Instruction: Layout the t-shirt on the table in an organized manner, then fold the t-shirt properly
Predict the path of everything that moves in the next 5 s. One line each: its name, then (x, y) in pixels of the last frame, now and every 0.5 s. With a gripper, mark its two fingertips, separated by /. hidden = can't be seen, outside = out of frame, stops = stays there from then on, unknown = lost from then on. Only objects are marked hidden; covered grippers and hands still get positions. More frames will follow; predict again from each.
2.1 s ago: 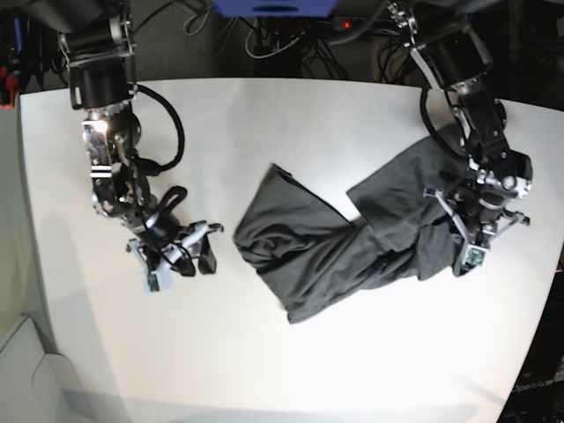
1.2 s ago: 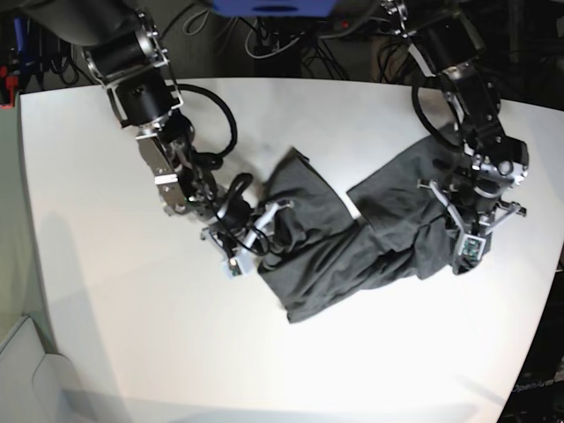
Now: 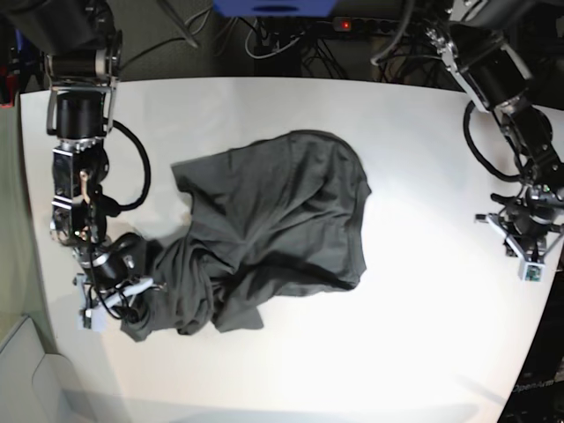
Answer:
dark grey t-shirt: (264, 234) (257, 234) (251, 234) (249, 234) (265, 233) (312, 230) (330, 227) (324, 219) (321, 215) (319, 213) (304, 201)
robot's left gripper: (510, 249)/(509, 249) (428, 259)/(417, 256) (355, 236)/(307, 218) (349, 241)/(303, 232) (330, 230)/(328, 230) (421, 240)/(419, 239) (410, 190)/(408, 190) (409, 179)/(407, 178) (410, 170)/(408, 169) (412, 169)/(410, 168) (416, 185)/(414, 184)
robot's right gripper: (144, 327)/(141, 327) (122, 311)/(106, 306) (84, 299)/(63, 292) (91, 302)/(69, 296) (178, 269)/(155, 269) (246, 251)/(222, 257) (302, 268)/(270, 280) (309, 277)/(278, 286) (319, 253)/(301, 260) (273, 284)/(271, 285) (173, 239)/(171, 239)

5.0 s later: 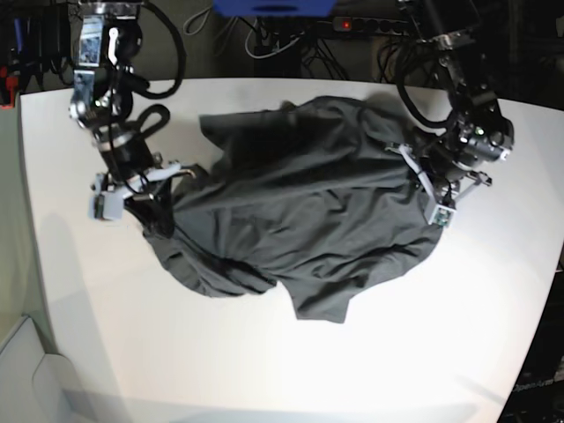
dark grey t-shirt: (304, 201) (289, 194) (280, 190) (280, 190) (280, 190) (280, 190) (306, 193) (313, 194) (299, 188) (288, 229) (282, 261)
robot's left gripper: (416, 185)/(414, 184) (408, 195)/(406, 195) (409, 179)/(407, 178) (409, 179)/(407, 178) (409, 179)/(407, 178) (403, 179)/(401, 178) (441, 181)/(439, 180) (476, 198)/(474, 197) (469, 177)/(467, 177) (480, 255)/(478, 255) (482, 407)/(480, 408)
robot's right gripper: (173, 239)/(171, 239) (105, 177)/(104, 177) (116, 191)/(92, 189) (195, 256)/(171, 265) (226, 237)/(204, 249) (219, 237)/(198, 246) (186, 271)/(185, 272) (78, 275)/(77, 274) (55, 199)/(53, 198) (62, 301)/(60, 300) outside

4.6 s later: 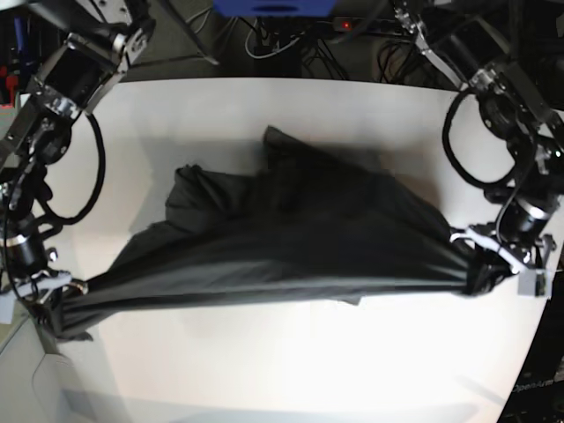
dark grey t-shirt: (286, 240) (281, 266) (276, 293) (293, 278) (294, 278) (294, 277) (294, 277) (328, 267) (330, 252) (328, 244) (330, 242)
robot's left gripper: (475, 286)/(473, 286) outside (483, 324)/(481, 324) (464, 220)/(463, 220) (472, 174)/(444, 168) (482, 295)/(448, 285) (414, 281)/(387, 270) (443, 235)/(440, 234) (466, 222)/(464, 221) (482, 179)/(479, 177) (477, 161)/(475, 160)
robot's right gripper: (58, 328)/(56, 327) outside (58, 328)/(56, 327) (91, 238)/(89, 237) (99, 236)/(97, 235) (101, 233)/(99, 232) (102, 218)/(100, 217) (98, 224)/(96, 224) (178, 220)/(175, 221) (303, 170)/(301, 172) (315, 156)/(314, 158)

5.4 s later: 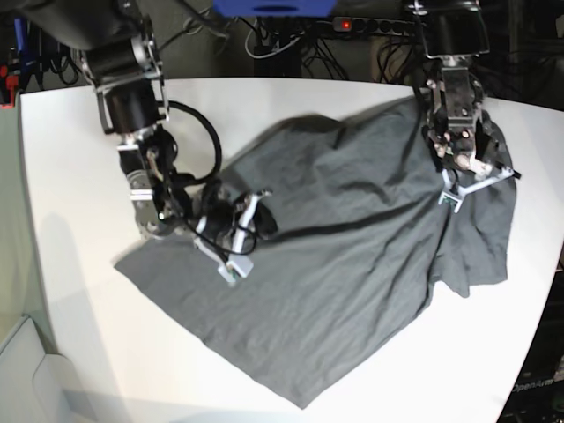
dark grey t-shirt: (331, 240) (328, 247) (167, 225) (144, 207) (138, 205) (137, 204) (200, 204) (280, 203) (282, 203) (284, 203) (305, 204)
robot's left gripper: (456, 141)/(454, 140) (394, 150)/(393, 149) (199, 157)/(197, 156) (202, 187)/(199, 185) (211, 275)/(208, 274) (238, 264)/(236, 263) (340, 267)/(338, 267) (457, 227)/(455, 227) (459, 287)/(458, 287) (403, 253)/(401, 253) (478, 195)/(476, 196)
robot's right gripper: (275, 229)/(273, 230) (214, 296)/(212, 297) (124, 297)/(122, 297) (98, 265)/(96, 265) (106, 244)/(104, 244) (105, 238)/(103, 238) (105, 236)/(103, 237) (135, 230)/(133, 230) (205, 187)/(203, 189) (204, 182)/(202, 183) (176, 254)/(174, 254)

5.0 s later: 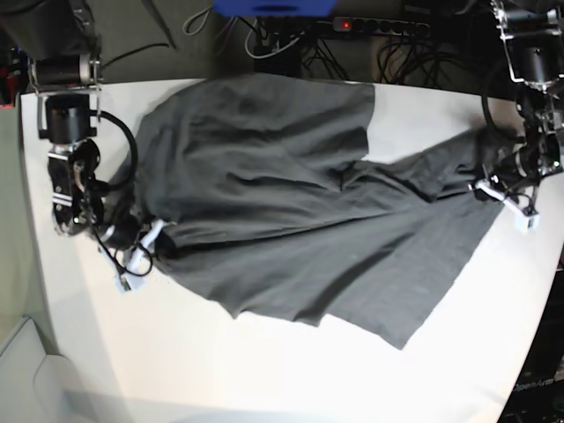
dark grey t-shirt: (305, 204) (319, 201) (313, 201) (330, 189) (330, 189) (330, 189) (330, 189) (330, 190) (332, 244) (338, 280) (345, 295)
robot's left gripper: (478, 195)/(476, 196) (486, 239)/(484, 240) (447, 226)/(445, 226) (510, 175)/(507, 175) (516, 188)/(512, 188) (533, 164)/(487, 165) (524, 153)/(482, 160) (483, 177)/(480, 178) (499, 248)/(497, 248) (499, 401)/(497, 402) (491, 333)/(489, 333)
robot's right gripper: (176, 254)/(174, 254) (199, 242)/(197, 243) (189, 186)/(187, 187) (165, 206)/(163, 207) (169, 205)/(160, 212) (179, 182)/(154, 200) (181, 179)/(156, 196) (189, 196)/(179, 202) (164, 263)/(163, 264) (82, 417)/(80, 418) (80, 364)/(79, 365)

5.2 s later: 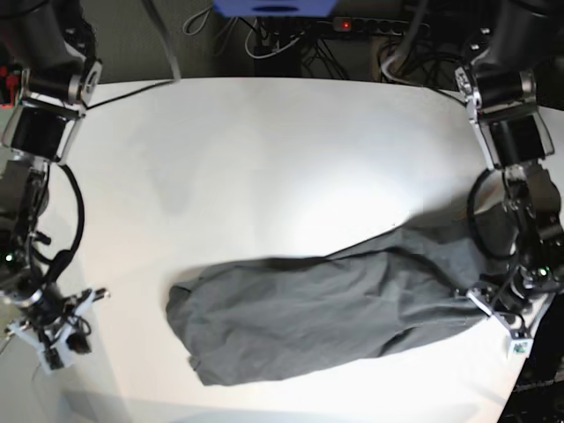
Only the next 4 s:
dark grey t-shirt: (348, 301) (353, 298) (360, 293) (368, 291) (370, 291) (370, 291) (369, 290) (370, 286) (372, 281)
robot's left gripper: (491, 312)/(489, 312) (491, 261)/(489, 261) (525, 305)/(524, 305) (544, 279)/(543, 280) (545, 281)/(543, 281) (547, 280)/(546, 281) (544, 270)/(543, 271) (541, 257)/(539, 257) (553, 269)/(552, 270)
robot's right gripper: (88, 354)/(86, 355) (152, 271)/(151, 271) (206, 249)/(204, 250) (215, 284)/(191, 297) (215, 280)/(191, 289) (215, 291)/(191, 298) (234, 287)/(210, 294) (234, 278)/(233, 279) (197, 287)/(196, 287)

